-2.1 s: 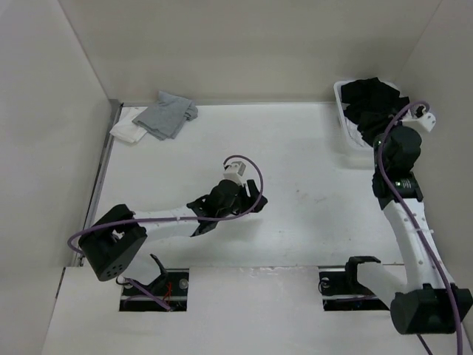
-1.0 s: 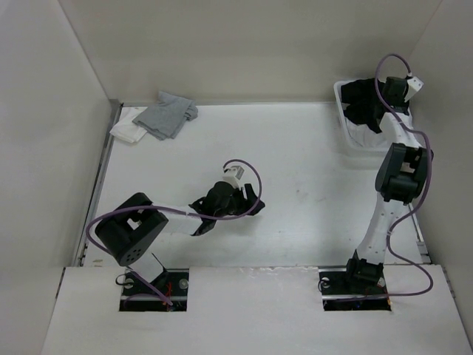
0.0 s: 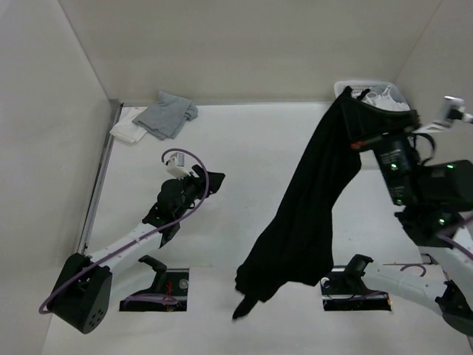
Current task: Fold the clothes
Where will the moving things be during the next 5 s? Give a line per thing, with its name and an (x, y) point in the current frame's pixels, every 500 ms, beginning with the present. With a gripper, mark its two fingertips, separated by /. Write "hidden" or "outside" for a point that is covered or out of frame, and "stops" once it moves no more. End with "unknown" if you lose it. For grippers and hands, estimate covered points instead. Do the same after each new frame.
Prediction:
black tank top: (305, 209) (268, 190) (267, 189) (267, 189) (267, 187) (268, 179) (263, 185) (244, 190) (245, 177) stops
robot's left gripper: (212, 178)/(223, 174) (203, 190)/(212, 185) (222, 216)/(231, 215) (227, 225)/(237, 225) (235, 226)/(238, 226) (230, 221)/(231, 220) (160, 141)/(162, 141) (149, 90)/(151, 89) (185, 87)/(192, 83) (182, 171)/(191, 167) (182, 201)/(190, 197)
robot's right gripper: (338, 93)/(338, 93) (281, 117)/(284, 119) (265, 207)/(267, 207) (271, 249)/(281, 249) (271, 253)/(271, 253) (273, 225)/(273, 225) (355, 146)/(355, 146) (335, 96)/(335, 96) (296, 73)/(298, 74) (287, 160)/(287, 160) (285, 222)/(290, 223)

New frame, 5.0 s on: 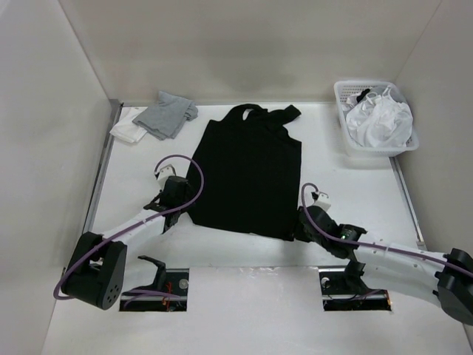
black tank top: (245, 175) (245, 175) (247, 171) (249, 168) (249, 169) (249, 169) (248, 170) (247, 171) (247, 171) (252, 161) (263, 158)
robot's left gripper: (184, 202)/(190, 199) (180, 202)/(189, 197) (188, 199)/(190, 198) (208, 161)/(216, 158) (184, 208)/(193, 205) (188, 206)/(190, 205) (176, 221)/(186, 216) (175, 222)/(184, 216) (183, 220)/(185, 218) (157, 154)/(159, 153) (132, 93)/(134, 91)
robot's right gripper: (285, 227)/(290, 229) (293, 235)/(299, 237) (294, 221)/(294, 221) (302, 213)/(302, 213) (299, 212)/(299, 212) (298, 212)/(298, 212) (297, 212)/(297, 212) (297, 213)/(297, 213) (297, 212)/(297, 212) (331, 156)/(331, 156) (410, 81)/(410, 81)

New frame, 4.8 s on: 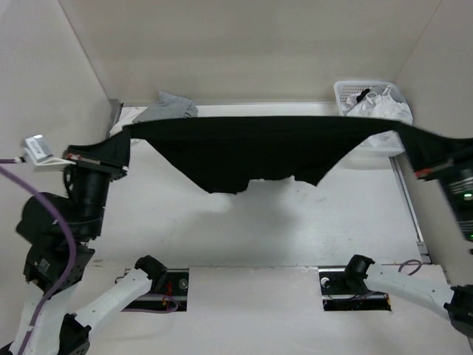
black tank top: (259, 146) (259, 168) (248, 176) (249, 183) (249, 189) (251, 183) (254, 153) (256, 146) (256, 146) (254, 147) (248, 149)
robot's left gripper: (128, 128)/(130, 127) (161, 78)/(163, 77) (162, 54)/(164, 53) (162, 95)/(164, 94) (180, 207)/(182, 206) (188, 188)/(190, 186) (204, 97)/(208, 93) (189, 158)/(196, 152) (196, 169)/(201, 164) (190, 167)/(191, 165) (184, 170)/(185, 169)
robot's right gripper: (397, 118)/(397, 118) (351, 68)/(351, 68) (322, 35)/(322, 35) (329, 105)/(329, 105) (302, 229)/(302, 229) (306, 207)/(306, 207) (319, 105)/(319, 105) (306, 165)/(306, 165) (308, 184)/(311, 186) (307, 184)/(312, 189) (296, 184)/(299, 187)

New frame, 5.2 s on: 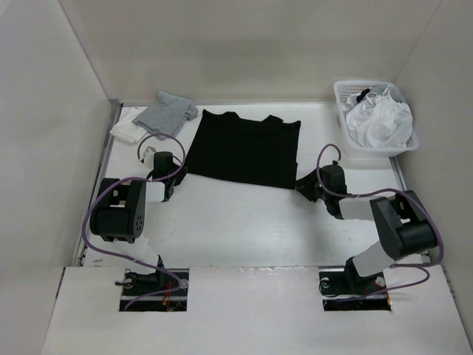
black tank top: (245, 150) (238, 172) (231, 195) (224, 217) (232, 189) (236, 186) (236, 191) (236, 192) (247, 192) (258, 190) (246, 190)
robot's left gripper: (185, 170)/(185, 169) (185, 170)/(186, 169) (165, 144)/(166, 143) (158, 149)/(160, 148) (176, 142)/(178, 141) (172, 167)/(173, 166) (170, 191)/(172, 189) (160, 194)/(163, 189) (193, 190)/(197, 187) (209, 187)/(213, 185) (190, 184)/(194, 180)
robot's right gripper: (294, 183)/(297, 187) (293, 185)/(293, 185) (308, 160)/(308, 160) (305, 166)/(305, 166) (293, 144)/(293, 144) (304, 174)/(304, 174) (299, 204)/(299, 204) (294, 206)/(300, 210) (302, 193)/(302, 193) (287, 172)/(287, 172) (215, 177)/(221, 177)

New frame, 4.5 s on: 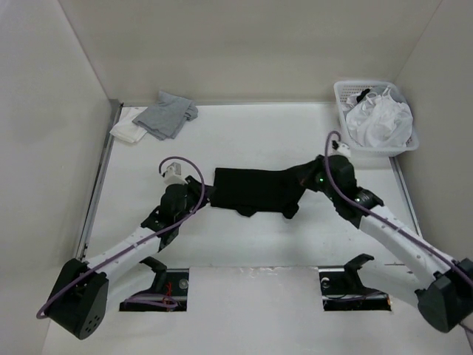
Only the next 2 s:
black tank top: (258, 190) (245, 191) (236, 191) stops
robot's left gripper: (209, 189)/(213, 187) (193, 184)/(198, 180) (188, 191)/(193, 186) (181, 189)/(188, 183) (162, 192)/(170, 184)
robot's right gripper: (297, 172)/(297, 172) (222, 174)/(224, 174) (242, 184)/(242, 184) (304, 186)/(309, 188) (302, 181)/(303, 181)

